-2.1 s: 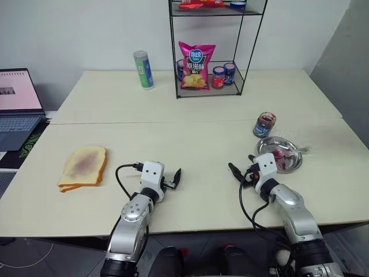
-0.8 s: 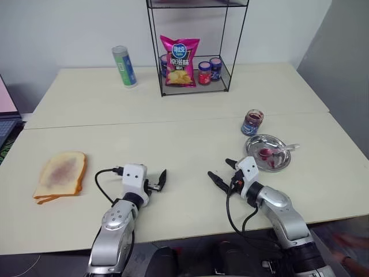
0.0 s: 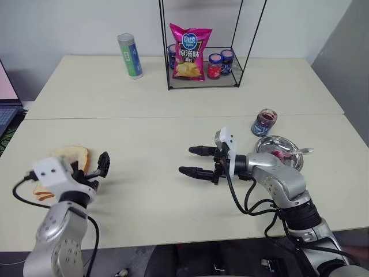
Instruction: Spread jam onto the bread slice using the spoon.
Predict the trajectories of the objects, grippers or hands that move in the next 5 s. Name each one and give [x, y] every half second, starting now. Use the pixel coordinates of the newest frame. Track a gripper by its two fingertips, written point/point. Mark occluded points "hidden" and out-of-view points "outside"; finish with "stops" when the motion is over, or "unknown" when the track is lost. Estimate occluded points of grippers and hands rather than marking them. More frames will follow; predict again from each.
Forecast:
bread slice: [65, 167] [67, 166] [65, 167] [65, 167] [78, 160] [143, 135] [188, 158] [191, 165] stops
metal spoon: [290, 153] [286, 151] stops
left gripper: [75, 162]/[106, 152] [63, 208]/[81, 189] [75, 190]/[86, 174] [73, 189]/[79, 179] [83, 175]/[85, 171] [144, 137]/[146, 133] [189, 180]/[192, 178] [195, 187]/[198, 186] [190, 182]/[197, 191] [176, 176]/[188, 197] [207, 145]/[217, 169]
right gripper: [179, 169]/[189, 149] [178, 170]/[186, 149] [177, 168]/[185, 148] [176, 168]/[185, 148] [180, 165]/[190, 146] [200, 156]/[214, 141] [215, 157]/[232, 145] [212, 155]/[229, 144] [211, 157]/[228, 145] [215, 160]/[232, 149] [273, 151]/[291, 157]

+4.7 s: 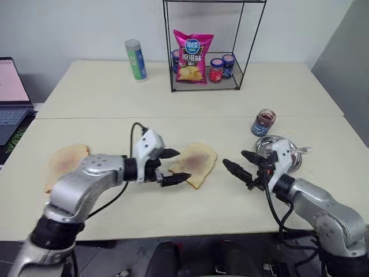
metal spoon: [289, 152] [284, 151] [281, 150] [280, 149] [281, 149] [280, 149] [280, 148] [280, 148] [280, 148] [281, 147] [282, 134]
left gripper: [180, 153]/[191, 175] [225, 139]/[235, 164] [220, 141]/[229, 166] [213, 140]/[224, 164] [210, 141]/[222, 165] [211, 146]/[221, 171] [215, 147]/[224, 173] [216, 147]/[225, 173] [216, 147]/[225, 173] [215, 147]/[224, 172] [213, 142]/[222, 167]
right gripper: [223, 160]/[242, 152] [306, 145]/[324, 160] [301, 137]/[309, 152] [290, 133]/[294, 150] [296, 133]/[298, 153] [305, 135]/[308, 153] [300, 132]/[303, 149] [294, 129]/[297, 147] [293, 131]/[295, 144] [294, 133]/[295, 139] [296, 119]/[298, 126]

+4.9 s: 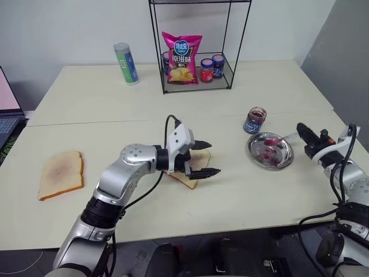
metal spoon: [283, 138] [276, 117] [270, 106] [266, 109] [267, 108] [272, 104] [277, 103] [242, 97] [201, 131] [184, 143] [185, 140]
left gripper: [212, 145]/[221, 170] [215, 129]/[226, 153] [216, 119]/[229, 141] [215, 117]/[228, 140] [214, 115]/[228, 138] [215, 115]/[228, 138] [216, 116]/[229, 139] [190, 128]/[203, 151] [160, 155]/[176, 176] [155, 165]/[173, 185] [156, 163]/[173, 184]
right gripper: [298, 124]/[300, 131] [289, 98]/[290, 106] [278, 86]/[279, 94] [269, 90]/[271, 98] [274, 90]/[275, 98] [285, 85]/[286, 94] [294, 85]/[294, 94] [259, 75]/[261, 85] [198, 111]/[201, 115] [174, 126]/[177, 124] [175, 123]/[179, 120]

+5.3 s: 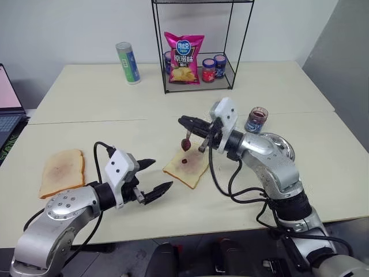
metal spoon: [187, 137] [193, 143] [189, 152] [190, 149] [192, 144] [191, 144] [196, 155] [207, 156] [208, 155] [205, 154] [214, 153]
left gripper: [156, 160]/[174, 182] [155, 160]/[172, 181] [156, 158]/[174, 178] [158, 159]/[174, 179] [158, 159]/[175, 180] [158, 159]/[174, 180] [156, 157]/[172, 178] [155, 157]/[171, 177] [155, 156]/[171, 177] [155, 155]/[171, 175] [162, 153]/[177, 174]
right gripper: [178, 120]/[182, 118] [198, 119]/[201, 124] [193, 129]/[196, 135] [196, 127]/[199, 133] [200, 122]/[202, 128] [200, 123]/[202, 129] [203, 134]/[206, 140] [215, 136]/[217, 141] [216, 134]/[218, 140] [213, 134]/[215, 140] [223, 133]/[225, 139]

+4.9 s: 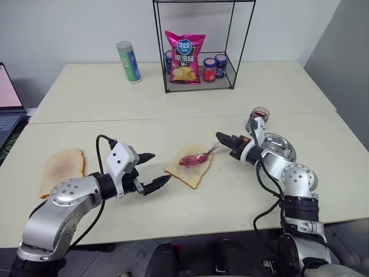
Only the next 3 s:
metal spoon: [208, 153] [238, 151] [268, 150] [291, 150] [285, 149] stops
left gripper: [156, 155]/[172, 175] [185, 146]/[198, 169] [214, 138]/[224, 163] [239, 132]/[246, 159] [232, 133]/[240, 159] [212, 130]/[220, 155] [193, 130]/[201, 154]
right gripper: [216, 133]/[219, 139] [249, 133]/[251, 140] [283, 133]/[284, 140] [308, 134]/[309, 142] [302, 136]/[303, 145] [321, 124]/[328, 142] [310, 123]/[336, 124]

